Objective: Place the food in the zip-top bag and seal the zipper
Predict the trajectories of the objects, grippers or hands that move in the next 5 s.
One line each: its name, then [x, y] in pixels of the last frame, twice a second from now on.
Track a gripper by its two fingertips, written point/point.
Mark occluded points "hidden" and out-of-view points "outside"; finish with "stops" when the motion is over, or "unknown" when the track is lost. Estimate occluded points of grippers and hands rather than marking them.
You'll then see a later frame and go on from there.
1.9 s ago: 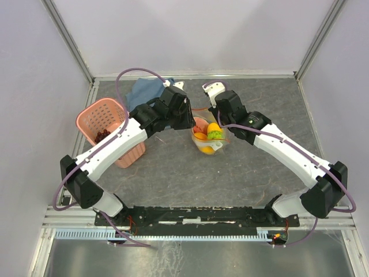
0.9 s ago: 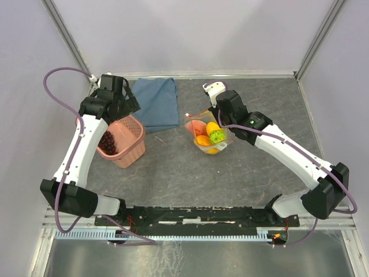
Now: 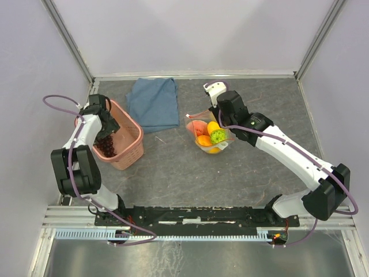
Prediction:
bunch of dark red grapes: [105, 144] [105, 145] [108, 144] [110, 140] [109, 124] [121, 111] [159, 102] [184, 110] [189, 121] [194, 128] [199, 130]
watermelon slice: [198, 129] [198, 129] [205, 127] [205, 127] [205, 127] [205, 127] [205, 126] [204, 126] [204, 126] [204, 127] [204, 130]
yellow mango: [214, 148] [214, 148] [220, 146] [220, 146] stops
robot's left gripper: [98, 143]/[113, 133] [102, 148]/[115, 139] [109, 147]/[114, 144] [109, 139]/[110, 139] [104, 126]/[105, 125] [114, 108]/[115, 107] [162, 106]/[163, 106] [183, 113]/[184, 113] [186, 124]/[187, 125] [192, 129]/[193, 129] [199, 130]/[199, 130]

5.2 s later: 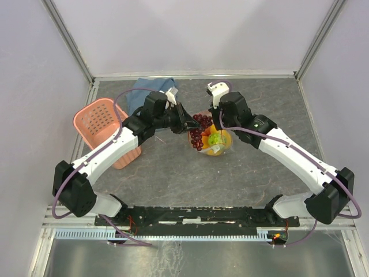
bunch of dark red grapes: [200, 129] [201, 135] [203, 141] [204, 144] [203, 145] [202, 143] [200, 140] [198, 138] [196, 138] stops
clear zip-top bag with red zipper: [211, 134] [211, 137] [211, 139] [212, 141] [212, 141] [211, 140] [207, 138] [203, 137] [201, 139] [201, 140] [204, 140]
watermelon slice: [202, 132] [203, 133] [205, 134] [205, 134] [205, 134] [204, 135] [199, 137] [195, 139] [192, 141] [190, 142] [193, 142]
yellow lemon: [216, 130] [216, 131] [215, 131] [215, 132] [215, 132] [214, 133] [211, 133] [208, 132] [207, 131] [206, 131] [209, 131]
orange fruit: [206, 142] [209, 143] [213, 143] [214, 144] [214, 144] [212, 145] [206, 146] [201, 147] [202, 146] [204, 146] [208, 146]
yellow mango: [221, 144] [223, 143] [225, 141] [227, 140] [227, 140] [225, 143] [215, 148] [208, 151] [208, 152] [209, 151] [213, 150]
robot's left gripper: [199, 127]/[200, 126] [197, 122]/[201, 119] [186, 126]/[195, 121] [181, 139]/[190, 135] [194, 147]/[198, 145] [194, 140]/[194, 140] [191, 130]/[191, 130] [189, 130]/[189, 130] [175, 119]/[178, 118] [155, 123]/[168, 121] [158, 129]/[170, 134]
robot's right gripper: [213, 117]/[213, 117] [211, 121]/[211, 121] [211, 121]/[211, 121] [211, 121]/[211, 121] [210, 123]/[210, 123] [210, 125]/[210, 124] [214, 142]/[228, 132] [215, 144]/[225, 136] [221, 136]/[221, 136] [224, 137]/[224, 137] [230, 134]/[230, 134]

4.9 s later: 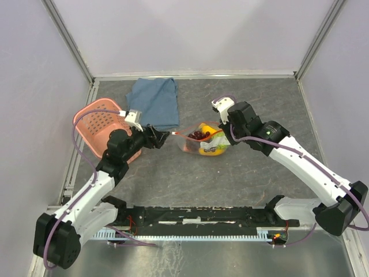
bunch of dark red grapes: [195, 140] [199, 143] [199, 143] [198, 144] [198, 147] [195, 150] [187, 153] [185, 155] [184, 156] [185, 155] [185, 152]
clear zip-top bag with red zipper: [203, 140] [206, 141] [206, 141] [208, 141] [208, 145] [207, 150] [203, 151] [201, 153] stops
watermelon slice: [192, 142] [197, 144] [197, 144] [197, 144] [197, 146] [193, 149] [184, 152] [182, 155] stops
bumpy green fruit: [220, 141] [223, 142] [223, 142] [224, 142] [223, 148] [219, 153] [217, 152] [215, 154] stops
yellow lemon: [209, 130] [212, 133] [212, 133] [213, 133] [213, 137] [212, 141] [208, 143] [205, 145] [203, 145] [202, 146] [200, 146]
orange fruit: [206, 145] [210, 146] [210, 146] [212, 147] [211, 149] [206, 152] [200, 157] [198, 160] stops
yellow mango: [212, 150] [215, 149] [215, 149] [216, 149] [217, 148] [212, 152] [202, 162] [200, 164] stops
robot's left gripper: [157, 129]/[169, 132] [162, 134]/[174, 143] [176, 139]/[183, 151] [188, 140]/[188, 140] [184, 140]/[184, 140] [183, 143]/[183, 143] [182, 143]/[182, 143] [184, 145]/[184, 145] [184, 145]/[184, 145] [183, 145]/[183, 145] [180, 138]/[180, 138]
robot's right gripper: [228, 134]/[228, 134] [231, 135]/[231, 135] [231, 135]/[231, 135] [232, 134]/[232, 134] [235, 133]/[236, 132] [215, 131]/[222, 122] [186, 140]/[189, 127] [176, 140]/[175, 129] [175, 143]/[174, 138] [180, 140]/[180, 140] [194, 138]/[194, 138]

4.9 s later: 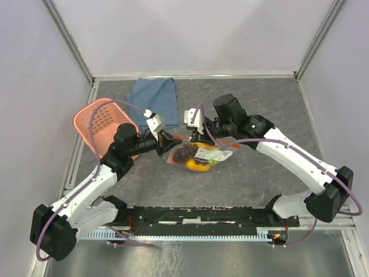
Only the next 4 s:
bunch of dark red grapes: [185, 154] [183, 150] [184, 147] [187, 147] [194, 146] [216, 152] [229, 163] [233, 166] [235, 167]
clear zip-top bag with red zipper: [200, 154] [197, 150] [196, 146] [200, 144] [205, 140] [219, 144] [233, 156] [238, 160] [240, 161]
watermelon slice: [180, 155] [178, 152] [180, 149] [184, 149] [189, 149] [206, 153] [216, 152] [220, 152] [221, 152]
bumpy green fruit: [215, 156] [212, 154] [212, 150] [216, 147] [223, 141] [230, 133] [246, 145] [251, 148] [253, 149]
yellow lemon: [201, 147] [198, 143] [200, 140] [202, 138] [205, 134] [214, 132] [230, 138] [234, 140] [235, 140]
orange fruit: [196, 160] [194, 158] [196, 155] [199, 154] [205, 150] [216, 143] [229, 149] [233, 151] [235, 152]
yellow mango: [198, 165] [196, 163] [199, 159] [203, 157] [210, 153] [219, 138] [234, 142] [239, 145] [241, 147]
robot's left gripper: [181, 140]/[181, 140] [176, 133]/[176, 133] [171, 129]/[171, 129] [174, 130]/[174, 130] [167, 123]/[177, 126] [148, 116]/[163, 118] [129, 124]/[147, 125] [106, 133]/[126, 132] [96, 138]/[116, 134]
robot's right gripper: [191, 139]/[191, 139] [207, 137]/[207, 137] [227, 135]/[227, 135] [234, 137]/[234, 137] [239, 129]/[239, 129] [249, 124]/[249, 124] [261, 131]/[274, 133] [274, 133]/[295, 140] [270, 134]/[290, 141]

